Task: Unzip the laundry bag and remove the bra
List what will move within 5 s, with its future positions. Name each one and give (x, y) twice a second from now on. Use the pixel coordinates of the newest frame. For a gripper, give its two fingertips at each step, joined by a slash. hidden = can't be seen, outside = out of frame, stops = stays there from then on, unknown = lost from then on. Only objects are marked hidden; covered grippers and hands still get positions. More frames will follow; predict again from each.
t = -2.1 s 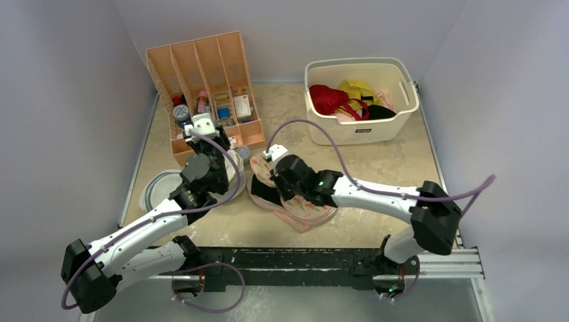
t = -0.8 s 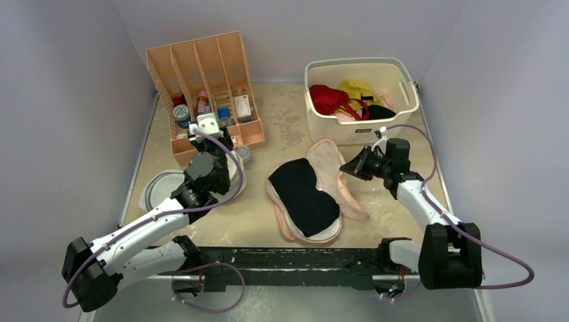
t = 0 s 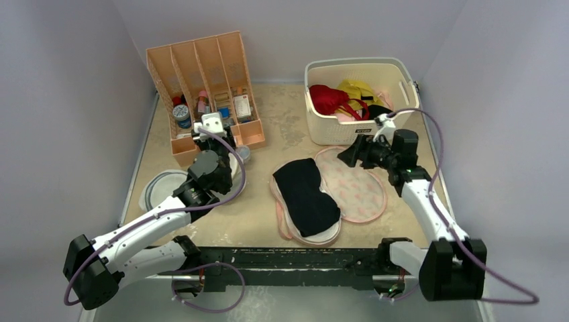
black bra: (306, 197) (306, 197) (306, 197) (306, 197) (306, 197) (306, 197) (307, 193) (309, 184) (314, 160) (329, 127) (349, 90)
robot's right gripper: (338, 155)/(352, 155) (316, 163)/(326, 160) (310, 158)/(319, 154) (306, 158)/(311, 155) (306, 157)/(312, 155) (309, 161)/(312, 159) (311, 160)/(311, 160) (314, 147)/(314, 147) (322, 130)/(322, 130) (339, 99)/(339, 99) (364, 50)/(364, 50)

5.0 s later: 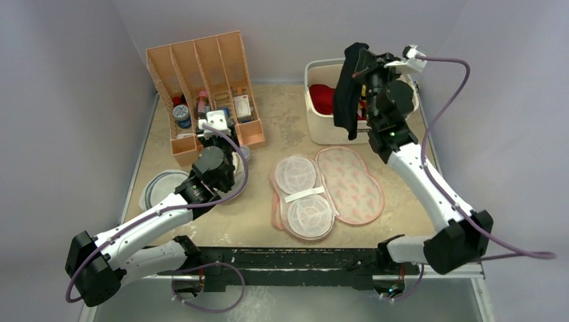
black bra: (349, 89) (349, 57) (331, 87) (344, 94) (345, 91) (337, 80) (341, 78) (354, 88) (363, 95) (365, 99) (365, 100)
robot's right gripper: (364, 48)/(364, 48) (363, 22)/(363, 22) (351, 57)/(351, 57) (373, 73)/(373, 73) (365, 65)/(365, 65) (347, 37)/(347, 37) (354, 61)/(354, 61) (379, 76)/(379, 76) (395, 89)/(395, 89) (396, 88)/(405, 92) (346, 85)/(367, 85)

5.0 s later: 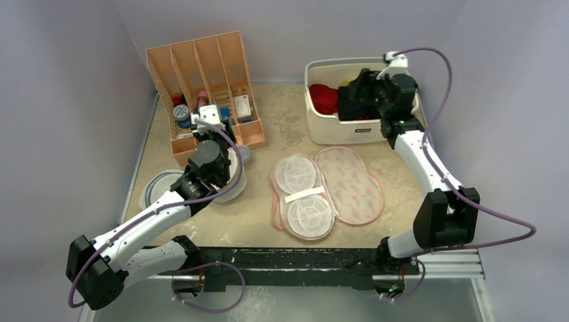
pink patterned mesh laundry bag: (327, 192) (327, 192) (327, 192) (327, 192) (327, 192) (326, 193) (324, 194) (324, 194) (325, 191) (334, 186) (344, 181)
robot's left gripper: (210, 120)/(224, 117) (208, 119)/(222, 117) (206, 122)/(230, 118) (206, 122)/(235, 118) stops
robot's right gripper: (350, 83)/(371, 83) (340, 144)/(362, 141) (379, 154)/(397, 167) (389, 154)/(407, 169) (380, 160)/(397, 174) (361, 158)/(376, 168) (357, 167)/(367, 173) (362, 174)/(364, 176) (366, 167)/(366, 167) (377, 160)/(377, 160) (375, 147)/(375, 147)

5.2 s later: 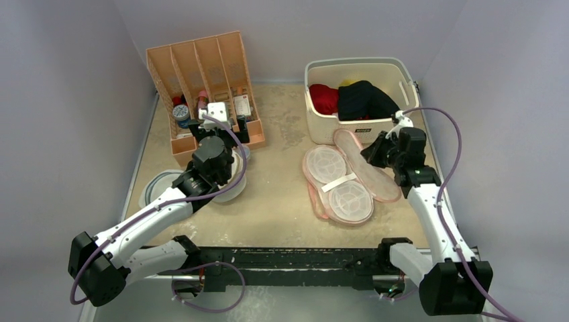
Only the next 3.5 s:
pink patterned mesh laundry bag: (349, 179) (339, 183) (331, 186) stops
robot's left gripper: (209, 119)/(239, 117) (209, 119)/(239, 117) (209, 120)/(240, 117) (211, 120)/(241, 118) (211, 120)/(241, 118) (213, 121)/(243, 119) (180, 111)/(212, 105) (129, 64)/(171, 58)
robot's right gripper: (362, 151)/(362, 151) (331, 166)/(331, 166) (309, 181)/(309, 181) (306, 187)/(306, 187) (305, 185)/(307, 185) (303, 168)/(322, 161) (353, 108)/(384, 102) (417, 108)/(457, 107)

